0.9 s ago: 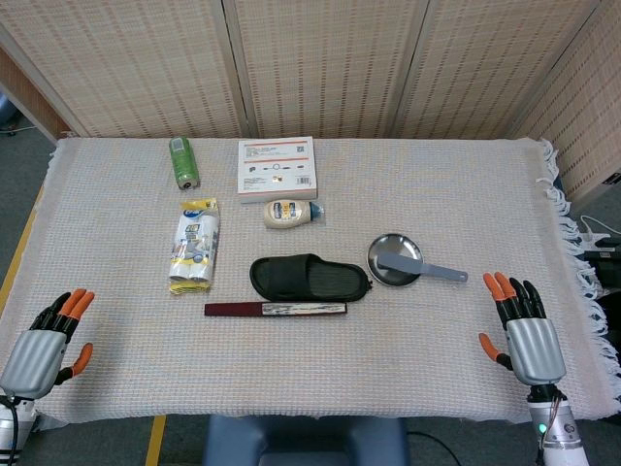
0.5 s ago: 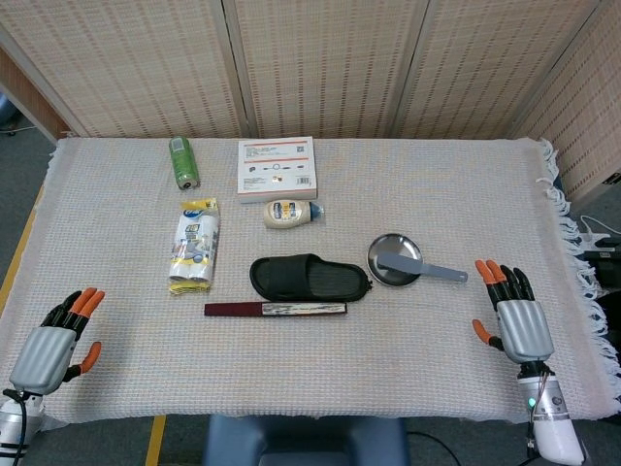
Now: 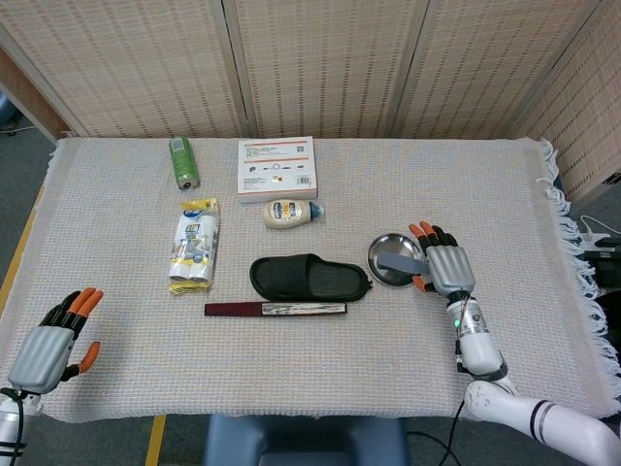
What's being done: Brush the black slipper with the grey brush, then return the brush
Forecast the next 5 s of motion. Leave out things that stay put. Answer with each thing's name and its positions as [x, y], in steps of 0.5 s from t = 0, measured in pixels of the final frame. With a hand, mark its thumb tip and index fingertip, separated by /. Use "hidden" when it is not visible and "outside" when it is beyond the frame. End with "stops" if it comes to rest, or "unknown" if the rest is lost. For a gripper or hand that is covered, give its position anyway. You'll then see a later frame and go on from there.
grey brush: [420, 267] [420, 268] [420, 268] [417, 267] [407, 260] [372, 259] [352, 272] [341, 276] [357, 269] [341, 275] [346, 275]
right robot hand: [415, 278]/[411, 226] [402, 279]/[398, 244] [396, 278]/[392, 253] [392, 275]/[390, 252] [379, 269]/[376, 245] [348, 275]/[336, 248] [327, 284]/[315, 262] [315, 286]/[303, 267] [331, 282]/[320, 261] [315, 287]/[304, 268] [321, 287]/[311, 267]

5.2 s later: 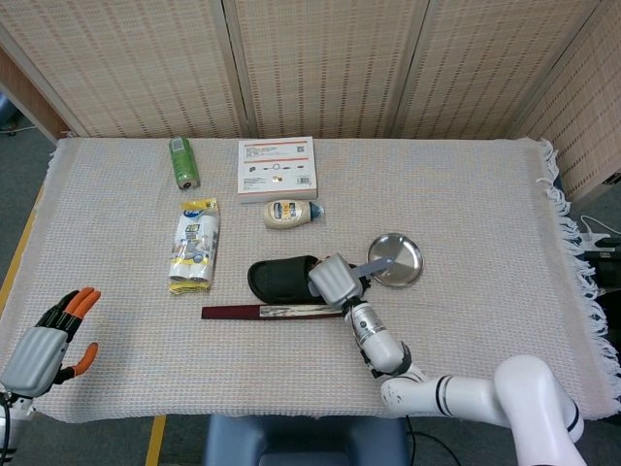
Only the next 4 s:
grey brush: [348, 276] [359, 275] [381, 258] [416, 243] [437, 238] [457, 243] [449, 250] [450, 247] [451, 245]
round steel dish: [395, 259] [395, 259] [395, 259] [426, 253] stops
right robot hand: [323, 287]/[313, 267] [332, 284]/[321, 265] [361, 262]/[351, 239] [397, 250]/[388, 229] [411, 244]/[402, 223] [426, 251]/[420, 228] [416, 260]/[413, 233] [413, 257]/[413, 223] [437, 282]/[432, 233]

